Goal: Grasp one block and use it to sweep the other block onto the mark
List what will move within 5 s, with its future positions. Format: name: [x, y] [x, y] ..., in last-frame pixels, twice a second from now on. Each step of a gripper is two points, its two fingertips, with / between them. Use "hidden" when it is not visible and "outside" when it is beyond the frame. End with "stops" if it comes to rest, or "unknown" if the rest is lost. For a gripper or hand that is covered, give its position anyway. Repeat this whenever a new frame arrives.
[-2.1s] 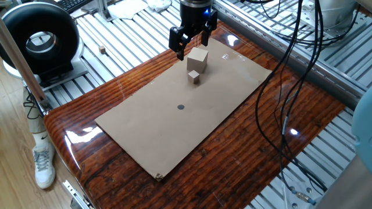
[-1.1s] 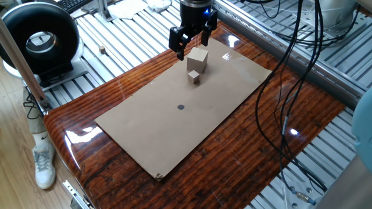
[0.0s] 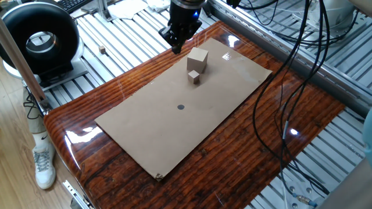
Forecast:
gripper: [176, 52]/[176, 52] [183, 49]/[183, 49] [198, 43]/[198, 43] [203, 41]/[203, 41] [203, 42]/[203, 42] [205, 46]/[205, 46] [208, 51]/[209, 49] [205, 50]/[211, 39] [200, 46]/[207, 33] [199, 49]/[207, 31] [200, 52]/[209, 38]

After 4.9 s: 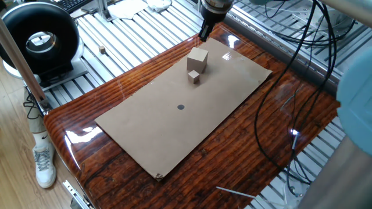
gripper: [200, 46]/[207, 33] [199, 49]/[207, 32] [200, 52]/[209, 38] [201, 53]/[208, 45] [199, 57]/[212, 44] [202, 58]/[212, 44] [200, 57]/[208, 42] [197, 59]/[205, 44] [195, 60]/[203, 45] [193, 62]/[201, 47] [192, 64]/[200, 51]

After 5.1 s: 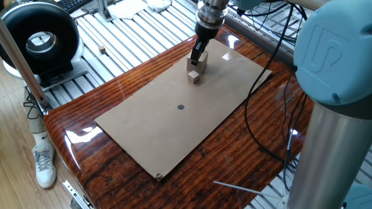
gripper: [194, 64]/[199, 55] [195, 64]/[200, 56] [193, 65]/[199, 57] [192, 64]/[199, 56] [191, 65]/[198, 57] [189, 66]/[196, 58] [187, 66]/[196, 56] [186, 66]/[195, 56] [186, 68]/[194, 59] [188, 68]/[195, 59] [188, 72]/[196, 62]

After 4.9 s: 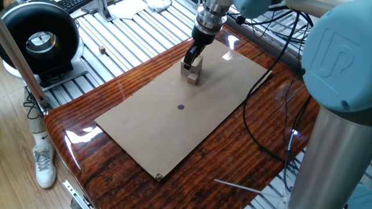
large wooden block: [192, 66] [192, 66] [191, 71] [187, 77] [187, 77] [187, 77] [185, 81] [182, 88] [183, 87] [187, 80] [188, 78]
small wooden block: [193, 79] [193, 79] [190, 84] [185, 89] [185, 89] [185, 89] [182, 93] [176, 101] stops
gripper: [186, 68]/[194, 59] [188, 69]/[195, 59] [189, 72]/[196, 62] [187, 74]/[195, 64] [183, 78]/[192, 68] [180, 81]/[190, 72] [179, 85]/[189, 76] [177, 87]/[188, 78] [175, 90]/[186, 81] [175, 92]/[186, 82] [179, 90]/[188, 80]

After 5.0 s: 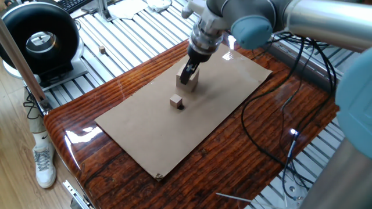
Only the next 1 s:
gripper: [183, 84]/[192, 72] [186, 74]/[195, 58] [190, 61]/[191, 58]

